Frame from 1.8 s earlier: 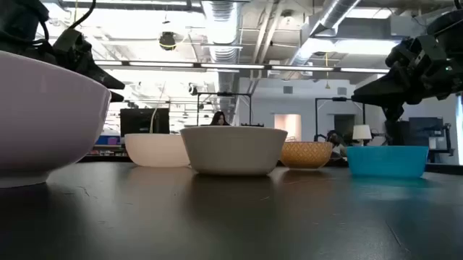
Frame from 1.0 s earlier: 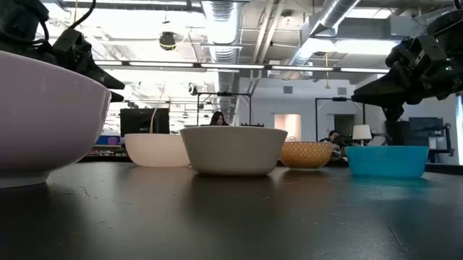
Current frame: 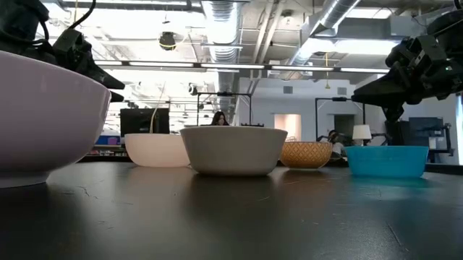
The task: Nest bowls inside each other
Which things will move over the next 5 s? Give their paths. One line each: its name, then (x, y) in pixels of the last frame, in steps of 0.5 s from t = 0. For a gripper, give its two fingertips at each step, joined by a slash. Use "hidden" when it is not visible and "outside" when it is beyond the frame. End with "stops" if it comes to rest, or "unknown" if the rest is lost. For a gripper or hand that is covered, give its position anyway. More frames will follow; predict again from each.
pale pink bowl: (166, 150) (166, 150) (166, 150) (166, 150) (166, 150) (166, 150) (166, 150) (166, 150) (166, 150) (166, 148) (169, 95)
left gripper: (125, 87)/(124, 99) (125, 87)/(124, 99) (126, 87)/(124, 99) (128, 86)/(123, 103) (128, 88)/(122, 102) (128, 91)/(121, 100) (128, 94)/(120, 99) (118, 102)/(109, 105) (105, 110)/(97, 114) (96, 108)/(87, 112) (94, 108)/(85, 111)
right gripper: (354, 92)/(351, 98) (354, 92)/(351, 98) (354, 92)/(351, 98) (348, 70)/(345, 78) (308, 79)/(310, 87) (258, 95)/(267, 103) (208, 111)/(224, 119) (196, 126)/(215, 133) (193, 140)/(214, 146) (198, 147)/(206, 150) (201, 99)/(206, 102)

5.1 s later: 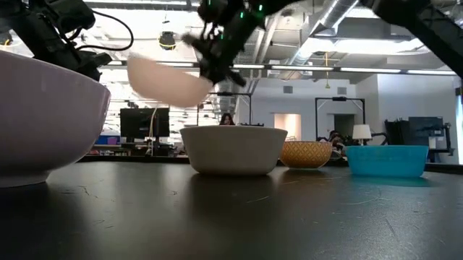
pale pink bowl: (169, 82) (113, 37) (58, 19) (38, 55) (28, 78) (31, 80) (32, 81) (18, 87) (14, 89) stops
right gripper: (202, 87)/(206, 90) (153, 47)/(159, 51) (103, 36)/(109, 41) (84, 59)/(92, 68) (79, 62)/(91, 77) (96, 33)/(117, 60) (75, 41)/(81, 52) (79, 73)/(82, 78) (144, 60)/(147, 64) (202, 92)/(207, 96) (255, 139)/(263, 142)

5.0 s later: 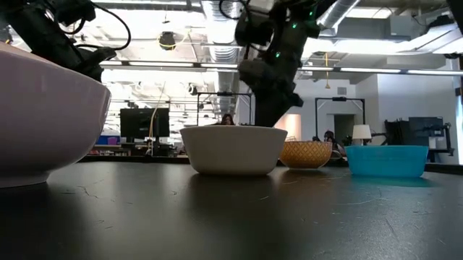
light grey bowl: (234, 150) (205, 113) (176, 76) (131, 16) (59, 19) (20, 46) (12, 83) stops
right gripper: (255, 139)/(263, 142) (238, 106)/(246, 110) (222, 74)/(229, 78) (177, 30)/(182, 35) (111, 45)/(117, 51) (78, 64)/(83, 71) (68, 62)/(84, 82) (108, 67)/(124, 77) (225, 91)/(229, 91) (270, 119)/(275, 119) (316, 147)/(322, 147)

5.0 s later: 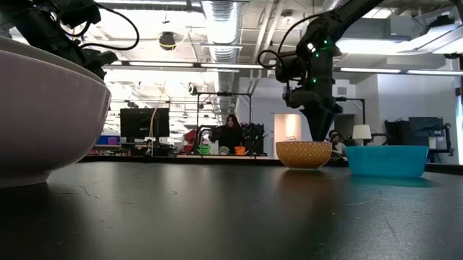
orange patterned bowl: (305, 155) (303, 155) (288, 146) (230, 92) (145, 16) hidden hidden hidden hidden hidden hidden
left gripper: (100, 108)/(91, 111) (100, 108)/(91, 111) (100, 108)/(91, 111) (102, 107)/(93, 111) (114, 107)/(101, 111) (114, 109)/(102, 113) stops
right gripper: (316, 147)/(322, 147) (313, 155)/(320, 155) (303, 145)/(308, 145) (247, 93)/(251, 95) (164, 43)/(166, 49) (129, 59)/(133, 65) (94, 75)/(99, 81) (65, 85)/(72, 93) (55, 71)/(75, 89) (89, 61)/(107, 80) (176, 53)/(185, 63)

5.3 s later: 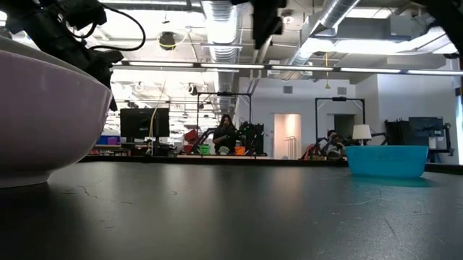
translucent blue bowl: (387, 161) (387, 161) (387, 161) (387, 161) (387, 161) (387, 161) (382, 161) (312, 113) (196, 40) (62, 14) (22, 38)
left gripper: (116, 111)/(104, 116) (116, 111)/(104, 116) (121, 108)/(109, 114) (120, 108)/(109, 115) (120, 109)/(109, 115) (120, 109)/(109, 115) (120, 109)/(109, 115) (120, 108)/(111, 115) stops
right gripper: (255, 49)/(260, 48) (341, 86)/(345, 84) (385, 156)/(394, 154) (381, 162)/(388, 160) (379, 163)/(386, 163) (378, 165)/(384, 165) (377, 166)/(382, 167) (318, 116)/(323, 119) (214, 45)/(218, 51) (91, 40)/(96, 47) (57, 63)/(62, 69)

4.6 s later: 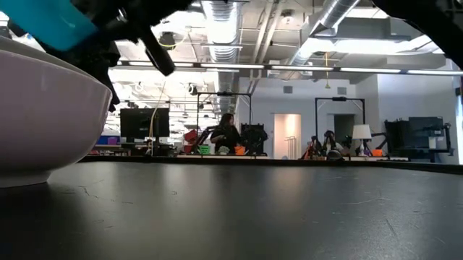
translucent blue bowl: (40, 12) (18, 45) (25, 56) (28, 69) hidden hidden hidden hidden hidden hidden hidden
left gripper: (119, 104)/(113, 112) (118, 104)/(113, 112) (118, 104)/(113, 112) (118, 104)/(113, 112) (119, 104)/(114, 112) (137, 65)/(136, 77) (152, 33)/(154, 48) (144, 46)/(146, 61) (136, 59)/(137, 74) (133, 70)/(134, 83) (133, 78)/(133, 90)
right gripper: (69, 42)/(74, 49) (54, 68)/(59, 74) (58, 63)/(76, 83) (65, 58)/(89, 85) (121, 28)/(134, 56) outside outside outside (344, 82)/(342, 89) (348, 80)/(346, 86) (352, 77)/(350, 82)

